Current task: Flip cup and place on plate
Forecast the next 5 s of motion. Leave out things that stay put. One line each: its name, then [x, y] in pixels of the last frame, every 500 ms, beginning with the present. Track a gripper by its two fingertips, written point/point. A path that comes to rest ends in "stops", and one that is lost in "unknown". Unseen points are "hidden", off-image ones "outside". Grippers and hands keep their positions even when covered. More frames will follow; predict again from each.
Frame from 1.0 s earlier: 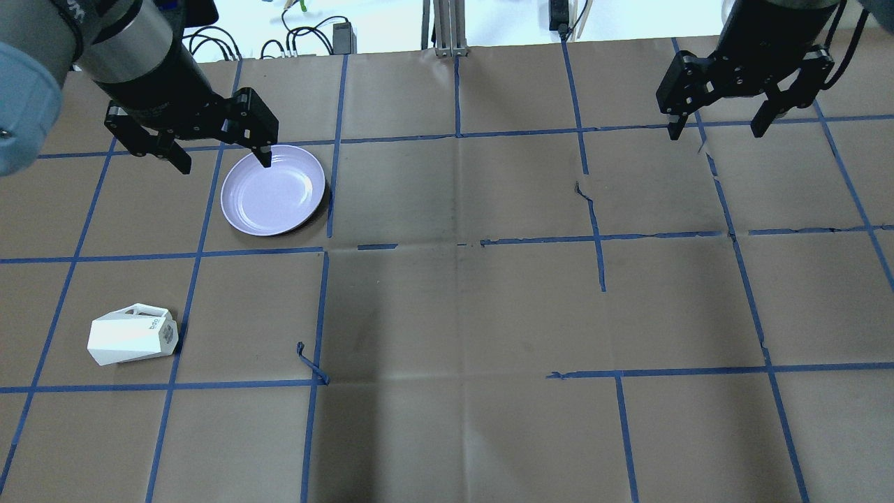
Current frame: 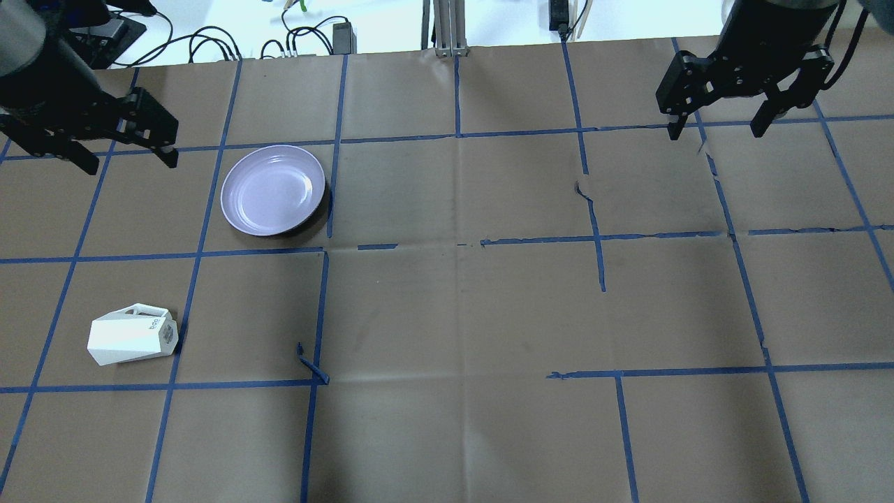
white faceted cup: [133, 335] [133, 335] [133, 335] [133, 335] [133, 335] [134, 334] [135, 333] [136, 331] [133, 314] [139, 272] [171, 214]
robot's left gripper: [102, 168]/[176, 162] [2, 191]/[70, 192] outside/[20, 256] outside/[24, 300] [51, 311]/[62, 306] [73, 324]/[77, 317] [97, 329]/[95, 319] [107, 321]/[106, 319] [105, 298]/[104, 298] [101, 243]/[101, 242] [154, 188]/[155, 188]

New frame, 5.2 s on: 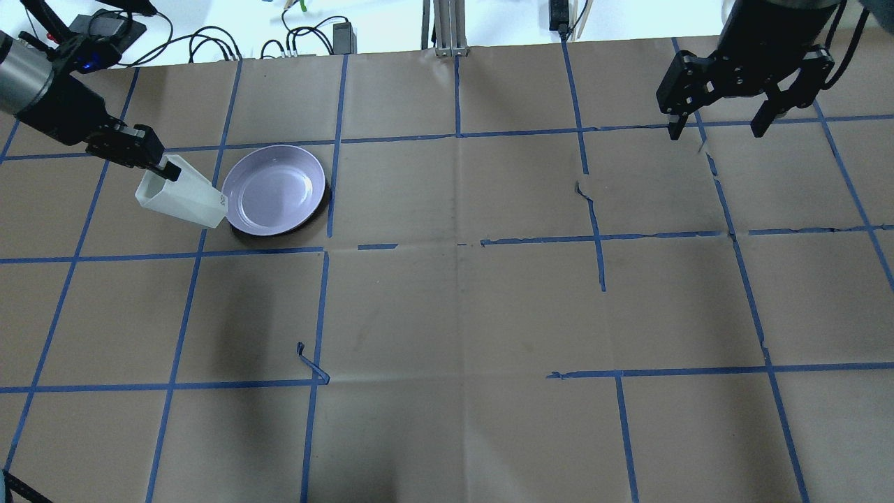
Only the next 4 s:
white faceted cup: [182, 194] [221, 183] [251, 182] [262, 184] [265, 187] [270, 189] stops
robot's left gripper: [174, 178]/[175, 178] [224, 169]/[226, 170] [261, 168]/[262, 168] [272, 172]/[274, 173] [272, 174]/[275, 175] [258, 160]/[280, 170] [234, 138]/[276, 157] [216, 137]/[264, 152] [211, 147]/[271, 158]

